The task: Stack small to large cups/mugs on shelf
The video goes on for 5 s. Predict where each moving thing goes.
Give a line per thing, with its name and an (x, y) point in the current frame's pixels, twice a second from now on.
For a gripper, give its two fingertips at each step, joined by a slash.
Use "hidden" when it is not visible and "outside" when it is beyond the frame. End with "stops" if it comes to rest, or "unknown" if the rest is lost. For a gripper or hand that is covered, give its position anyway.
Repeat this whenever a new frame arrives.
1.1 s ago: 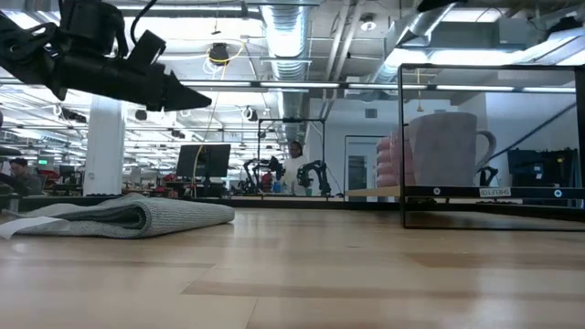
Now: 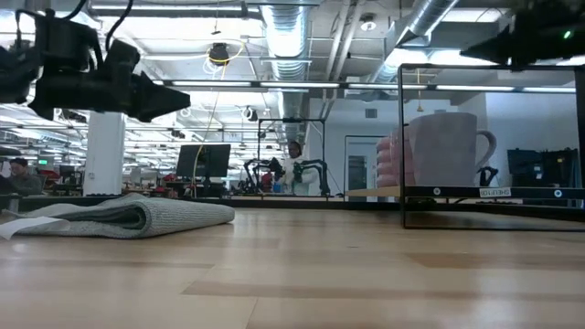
robot's left gripper: (191, 102)/(190, 98) (179, 81)/(176, 76) (163, 87)/(160, 82) (159, 95)/(156, 90) stops
robot's right gripper: (461, 49)/(461, 49) (457, 110)/(457, 111) (456, 124)/(457, 124) (455, 124)/(455, 124) (453, 115)/(453, 116) (448, 108)/(449, 108) stops

